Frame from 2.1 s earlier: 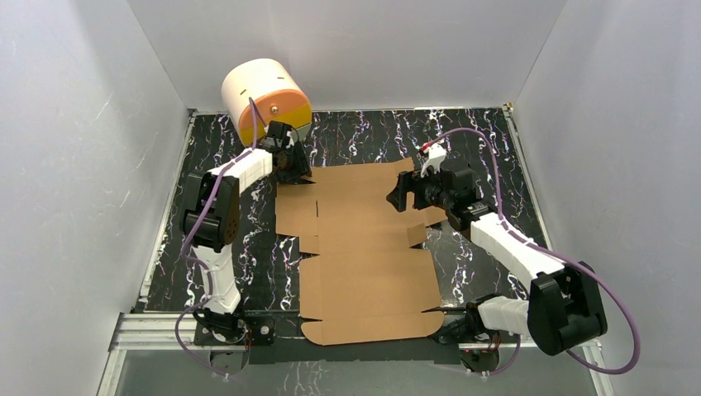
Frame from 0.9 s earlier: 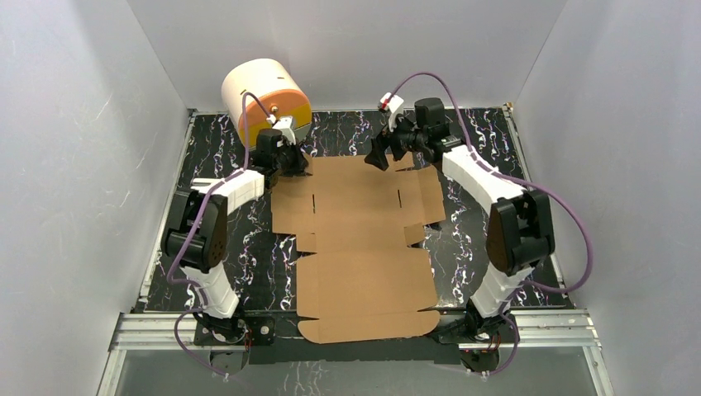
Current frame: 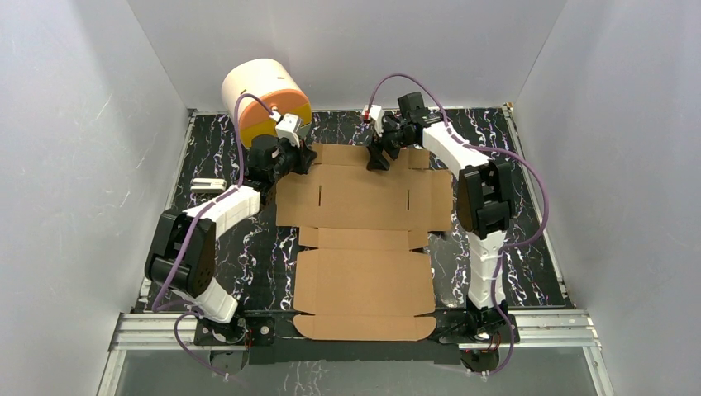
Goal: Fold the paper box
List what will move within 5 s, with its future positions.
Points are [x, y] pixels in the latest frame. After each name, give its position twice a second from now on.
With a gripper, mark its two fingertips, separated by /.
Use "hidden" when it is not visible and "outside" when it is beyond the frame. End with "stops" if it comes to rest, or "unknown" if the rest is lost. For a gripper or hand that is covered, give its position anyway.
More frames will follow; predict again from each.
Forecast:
brown cardboard box: [364, 238] [353, 238] [347, 235] [345, 237] [342, 238] [338, 236] [332, 234] [337, 234] [344, 228] [338, 232] [335, 234]
robot's left gripper: [316, 153]/[317, 153] [315, 154]/[317, 155] [298, 146]/[308, 147] [260, 148]/[282, 142] [235, 168]/[258, 159] [230, 183]/[251, 171] [240, 179]/[261, 169] [255, 172]/[272, 163] [259, 165]/[275, 155] [269, 164]/[283, 153] [282, 167]/[295, 155]
robot's right gripper: [367, 167]/[374, 150] [371, 160]/[371, 160] [361, 155]/[361, 155] [357, 155]/[357, 155] [356, 165]/[356, 165] [357, 151]/[357, 151] [355, 169]/[355, 169] [350, 168]/[350, 168] [351, 161]/[351, 161] [350, 174]/[350, 174] [351, 177]/[351, 177]

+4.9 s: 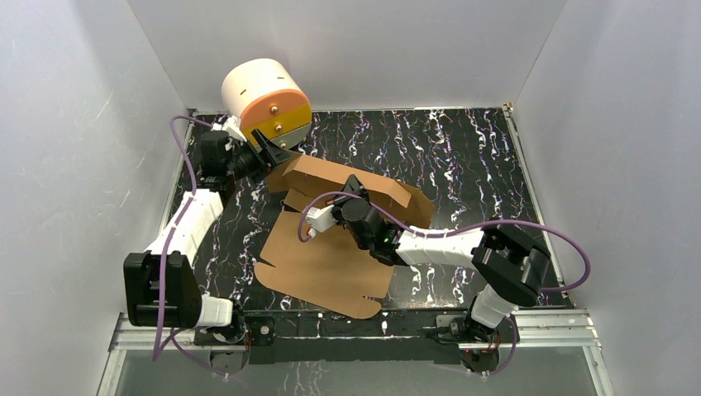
robot's left gripper: [277, 166]/[291, 154] [297, 169]/[308, 160] [298, 175]/[309, 166] [272, 188]/[286, 174] [277, 199]/[288, 186] [291, 200]/[301, 189] [302, 198]/[312, 191] [286, 195]/[297, 186] [254, 195]/[266, 182] [240, 170]/[260, 163] [249, 154]/[268, 158]

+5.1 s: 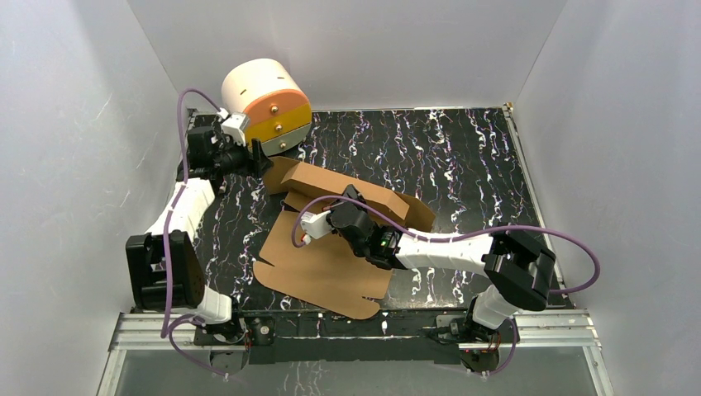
brown cardboard box: [334, 236] [335, 238] [336, 241] [335, 246] [331, 245] [340, 238] [348, 228] [349, 226] stops
robot's left gripper: [255, 158]/[272, 163] [269, 170]/[270, 170] [270, 180]/[270, 180] [273, 188]/[275, 188] [263, 187]/[273, 185] [240, 166]/[257, 164] [252, 160]/[269, 162] [254, 154]/[271, 159] [262, 163]/[277, 170] [279, 170]/[282, 172] [283, 174]/[284, 174]
robot's right gripper: [349, 188]/[349, 188] [348, 187]/[348, 187] [350, 183]/[350, 183] [350, 182]/[350, 182] [349, 182]/[349, 182] [352, 176]/[352, 176] [357, 159]/[357, 159] stops

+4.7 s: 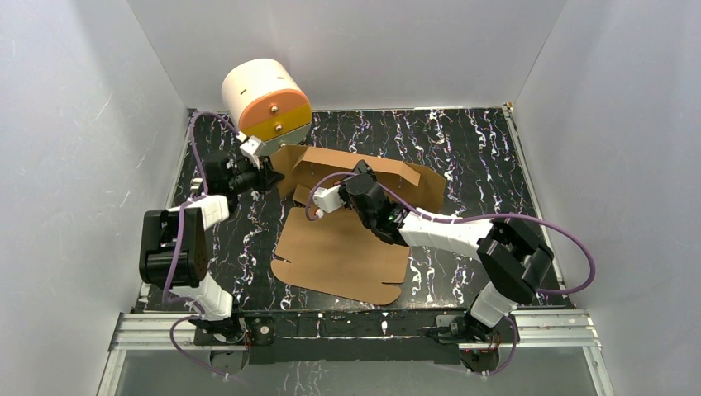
robot's left gripper: [283, 173]/[285, 175] [285, 177]/[286, 177] [292, 190]/[293, 190] [300, 190]/[301, 191] [309, 196]/[311, 196] [309, 201]/[314, 202] [304, 215]/[313, 218] [291, 195]/[311, 203] [253, 176]/[274, 175] [228, 168]/[244, 161] [252, 173]/[267, 170]

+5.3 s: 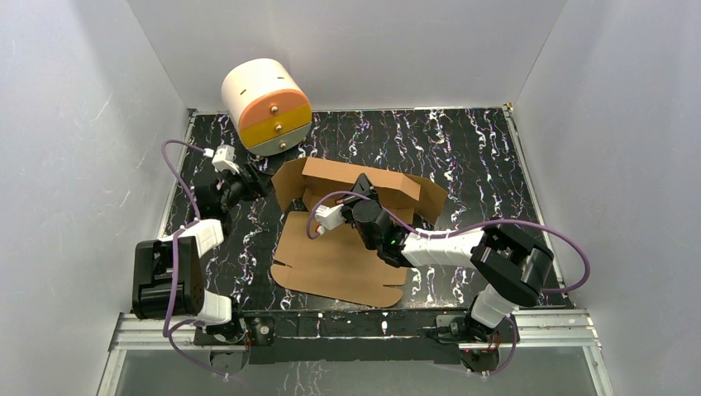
brown cardboard box: [349, 229] [350, 229] [350, 230] [350, 231] [346, 231] [343, 230] [341, 229] [339, 228] stops
robot's left gripper: [263, 178]/[278, 176] [279, 190]/[294, 191] [288, 196]/[304, 200] [295, 195]/[308, 200] [304, 189]/[314, 194] [304, 184]/[311, 187] [304, 179]/[310, 180] [305, 173]/[311, 172] [303, 173]/[307, 172] [296, 177]/[300, 176] [287, 176]/[295, 175]
robot's right gripper: [360, 176]/[360, 176] [360, 176]/[360, 176] [360, 175]/[360, 175] [359, 175]/[359, 175] [356, 175]/[356, 175] [355, 175]/[355, 175] [354, 174]/[354, 174] [354, 176]/[354, 176] [354, 176]/[354, 176] [351, 176]/[351, 176] [345, 174]/[345, 174]

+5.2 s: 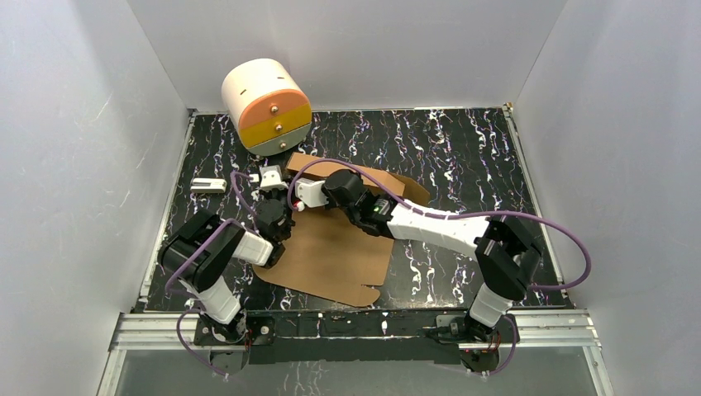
brown cardboard box: [333, 229] [332, 229] [331, 229] [331, 229] [331, 229] [328, 229] [322, 231] [317, 231] stops
robot's left gripper: [282, 173]/[292, 171] [268, 177]/[289, 174] [270, 190]/[298, 183] [297, 206]/[320, 200] [330, 219]/[354, 217] [358, 211]/[383, 213] [364, 199]/[389, 197] [366, 191]/[378, 190] [364, 189]/[366, 189] [350, 194]/[360, 197] [337, 212]/[361, 225]
robot's right gripper: [345, 177]/[345, 173] [342, 194]/[345, 172] [345, 199]/[359, 168] [388, 201]/[414, 178] [414, 205]/[439, 194] [408, 205]/[412, 203] [399, 206]/[401, 205] [396, 209]/[398, 207] [394, 211]/[396, 210] [391, 213]/[393, 211] [390, 215]/[392, 213]

